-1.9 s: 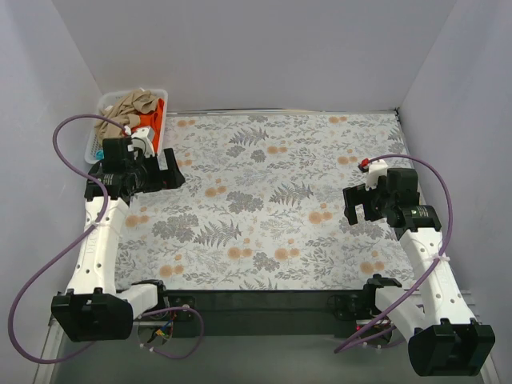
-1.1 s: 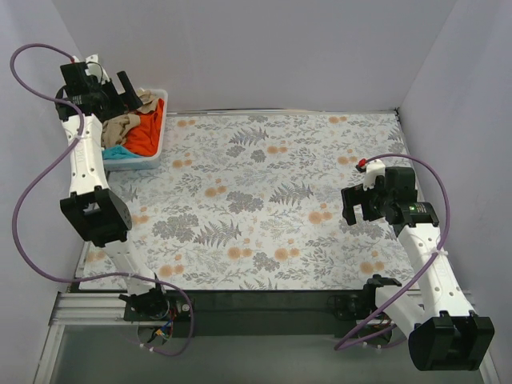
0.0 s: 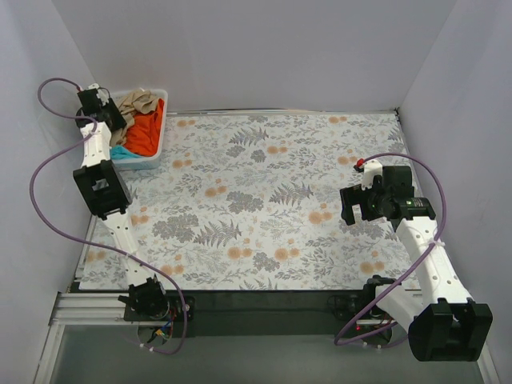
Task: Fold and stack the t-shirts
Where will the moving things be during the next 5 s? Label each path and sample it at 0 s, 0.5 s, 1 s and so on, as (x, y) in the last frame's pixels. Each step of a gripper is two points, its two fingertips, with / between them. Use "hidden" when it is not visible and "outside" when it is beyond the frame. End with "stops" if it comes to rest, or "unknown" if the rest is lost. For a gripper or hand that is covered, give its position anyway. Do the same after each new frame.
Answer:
tan t-shirt: (125, 114) (140, 108) (155, 101) (176, 110) (221, 179) (244, 196) (258, 204) (258, 208) (258, 208) (267, 192) (270, 220)
robot's left gripper: (121, 123)/(124, 117) (113, 92)/(113, 92) (106, 19)/(106, 19) (165, 13)/(165, 13) (215, 126)/(215, 126) (252, 159)/(252, 159) (269, 176)/(283, 166) (213, 192)/(223, 178) (227, 211)/(238, 200) (234, 169)/(234, 169) (218, 251)/(221, 252)
robot's right gripper: (343, 214)/(369, 206) (343, 213)/(369, 204) (344, 211)/(370, 204) (345, 204)/(369, 197) (338, 204)/(360, 194) (336, 195)/(355, 185) (336, 194)/(358, 183) (297, 212)/(309, 194) (290, 222)/(298, 211) (323, 172)/(323, 172) (329, 233)/(329, 232)

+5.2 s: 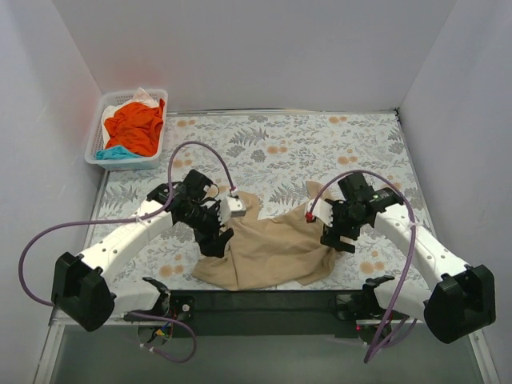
tan t-shirt: (269, 245) (276, 243) (277, 230) (276, 223) (273, 225) (271, 228) (270, 229) (270, 229) (270, 228) (272, 224) (275, 220)
robot's left gripper: (216, 249)/(229, 255) (234, 207)/(250, 204) (241, 205)/(245, 204) (223, 159)/(223, 159) (216, 224)/(216, 224) (212, 239)/(215, 240) (210, 233)/(223, 235) (212, 228)/(225, 227) (216, 228)/(223, 227) (219, 227)/(222, 227) (216, 205)/(216, 205)
robot's right gripper: (336, 248)/(338, 226) (328, 196)/(338, 184) (325, 197)/(328, 195) (352, 165)/(352, 165) (351, 207)/(351, 207) (351, 223)/(351, 222) (351, 226)/(358, 213) (343, 228)/(350, 219) (323, 231)/(329, 221) (324, 222)/(324, 222) (350, 199)/(350, 199)

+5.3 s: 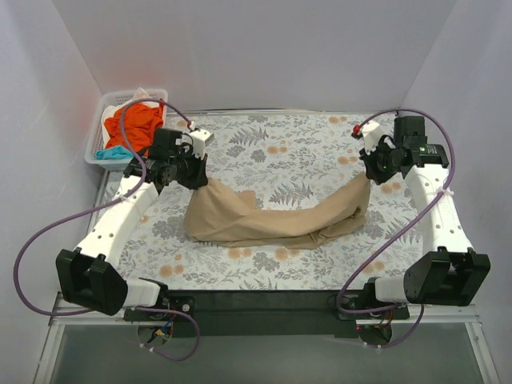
tan t-shirt: (276, 218) (289, 138) (288, 96) (272, 147) (270, 204) (270, 204) (270, 204) (269, 196) (269, 186) stops
robot's left gripper: (212, 183)/(212, 183) (203, 57)/(203, 57) outside (200, 181)/(200, 181) (197, 234)/(208, 242) (204, 172)/(210, 170) (215, 172)/(221, 168) (211, 143)/(216, 140) (205, 144)/(218, 137) (222, 216)/(237, 213) (222, 216)/(237, 212)
robot's right gripper: (367, 175)/(367, 175) (401, 62)/(401, 62) (444, 13)/(444, 13) (376, 157)/(376, 157) (366, 211)/(380, 184) (363, 175)/(370, 169) (355, 177)/(361, 174) (354, 151)/(362, 147) (361, 150)/(374, 140) (347, 191)/(358, 185) (342, 190)/(350, 187)

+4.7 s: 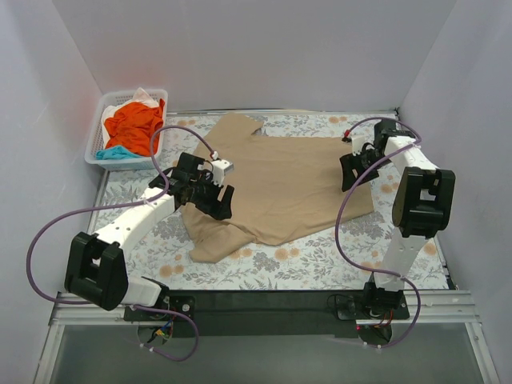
robot's left gripper: (221, 215)/(236, 212) (222, 216)/(237, 213) (221, 219)/(234, 216) (218, 226)/(230, 224) (219, 228)/(230, 227) (229, 233)/(239, 232) (241, 233)/(241, 233) (255, 267)/(261, 270) (241, 241)/(252, 242) (217, 236)/(231, 235) (217, 238)/(231, 237)
robot's right gripper: (344, 189)/(354, 185) (344, 189)/(345, 189) (362, 201)/(362, 201) (377, 236)/(379, 229) (374, 217)/(377, 210) (366, 226)/(371, 220) (368, 224)/(373, 219) (372, 221)/(377, 216) (374, 226)/(379, 221) (369, 231)/(377, 228) (367, 233)/(371, 232)

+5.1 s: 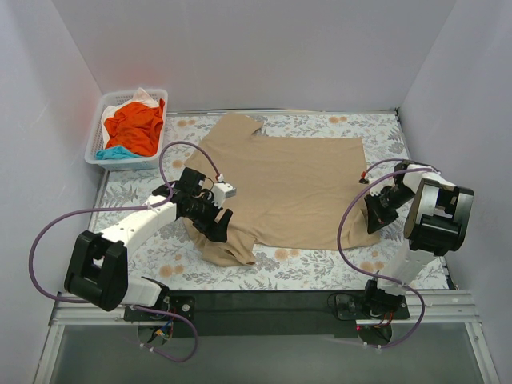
tan t-shirt: (276, 190) (277, 191) (278, 192) (278, 193) (278, 193) (277, 198) (277, 198) (277, 198) (272, 205) stops
robot's left gripper: (217, 238)/(232, 237) (216, 239)/(230, 238) (214, 241)/(227, 241) (218, 247)/(230, 249) (226, 264)/(226, 264) (230, 288)/(239, 295) (223, 227)/(234, 227) (201, 223)/(210, 219) (195, 235)/(208, 231) (209, 149)/(222, 142) (202, 145)/(213, 136)
robot's right gripper: (368, 233)/(369, 232) (382, 237)/(382, 237) (381, 254)/(386, 252) (383, 224)/(392, 220) (378, 224)/(386, 221) (378, 223)/(385, 220) (371, 220)/(377, 217) (363, 218)/(371, 215) (366, 206)/(375, 201) (372, 134)/(379, 131) (360, 133)/(369, 132)

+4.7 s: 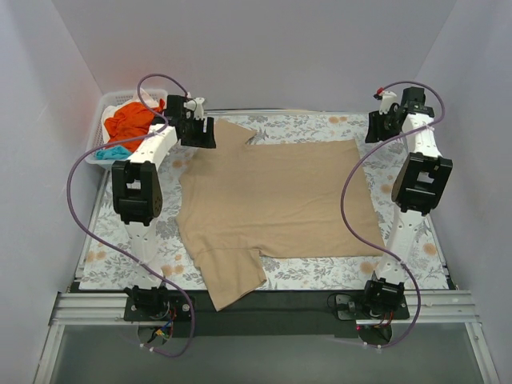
robot's left gripper: (206, 148)/(218, 140) (201, 144)/(211, 135) (202, 147)/(212, 138) (204, 147)/(214, 138) (206, 143)/(213, 138) (212, 138)/(212, 138) (211, 135)/(211, 135) (208, 132)/(208, 132) (206, 151)/(206, 151) (205, 157)/(205, 157) (202, 160)/(202, 160)
robot's right gripper: (366, 139)/(374, 138) (350, 137)/(358, 135) (347, 139)/(356, 137) (349, 138)/(349, 138) (350, 138)/(350, 138) (350, 137)/(350, 137) (354, 128)/(354, 128) (357, 129)/(357, 129) (363, 137)/(363, 137) (363, 148)/(363, 148) (364, 151)/(364, 151)

